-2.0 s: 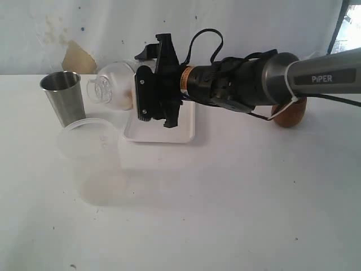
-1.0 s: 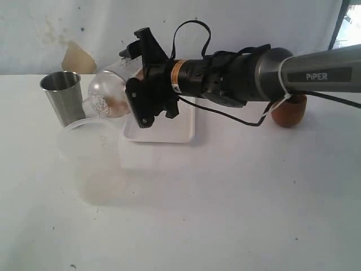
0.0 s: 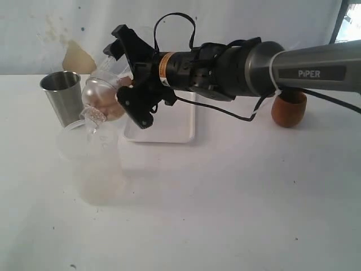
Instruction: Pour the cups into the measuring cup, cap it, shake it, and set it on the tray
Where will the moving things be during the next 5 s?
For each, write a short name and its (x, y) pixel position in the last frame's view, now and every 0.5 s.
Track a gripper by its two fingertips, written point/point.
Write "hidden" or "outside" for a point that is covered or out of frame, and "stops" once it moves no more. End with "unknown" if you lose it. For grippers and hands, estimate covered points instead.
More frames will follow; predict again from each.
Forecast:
clear plastic measuring shaker: (120, 75) (116, 74) (116, 72) (105, 60) (102, 58) (102, 56) (102, 55) (102, 55) (98, 59) (97, 62) (93, 64)
robot's right gripper: (133, 81)/(107, 48) (132, 80)/(104, 50) (130, 75)/(100, 46) (122, 62)/(90, 33) (118, 59)/(84, 31) (117, 54)/(82, 28) (117, 54)/(82, 29) (117, 54)/(81, 29) (109, 56)/(70, 36) (109, 57)/(69, 39) (106, 57)/(64, 43)

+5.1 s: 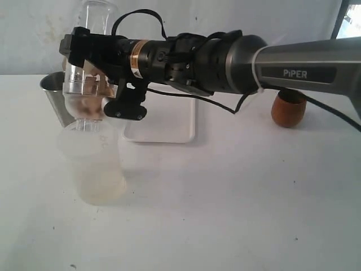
clear plastic measuring shaker: (92, 65) (91, 58) (86, 53) (85, 47) (87, 48) (88, 50) (91, 56) (90, 65) (86, 70) (90, 64) (90, 53)
robot's right gripper: (104, 58)/(62, 44) (103, 52)/(60, 40) (100, 46)/(55, 33) (98, 37)/(51, 23) (98, 38)/(52, 24) (99, 41)/(54, 25) (100, 46)/(57, 28) (102, 51)/(59, 32) (99, 62)/(57, 43) (103, 61)/(61, 42) (103, 52)/(65, 24)

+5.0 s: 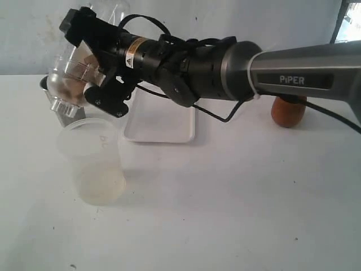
clear plastic measuring shaker: (90, 53) (122, 25) (153, 20) (175, 22) (207, 36) (229, 49) (234, 56) (230, 62) (226, 69) (184, 73) (164, 81)
robot's right gripper: (103, 52)/(65, 24) (107, 41)/(129, 0) (145, 5)/(180, 8) (168, 35)/(202, 31) (193, 45)/(223, 43) (197, 66)/(226, 60) (215, 61)/(244, 56) (219, 76)/(247, 69) (199, 77)/(226, 70) (142, 88)/(169, 79) (144, 92)/(172, 82)

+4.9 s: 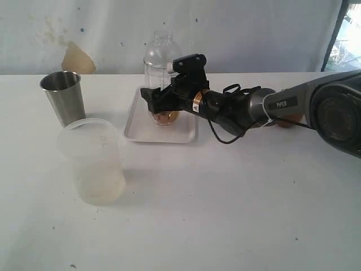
clear plastic measuring shaker: (164, 79) (166, 87) stops
robot's right gripper: (143, 91)/(171, 81) (140, 87)/(173, 76) (137, 52)/(174, 38) outside (153, 21)/(188, 4) (237, 7)/outside (312, 17)/outside outside outside outside outside

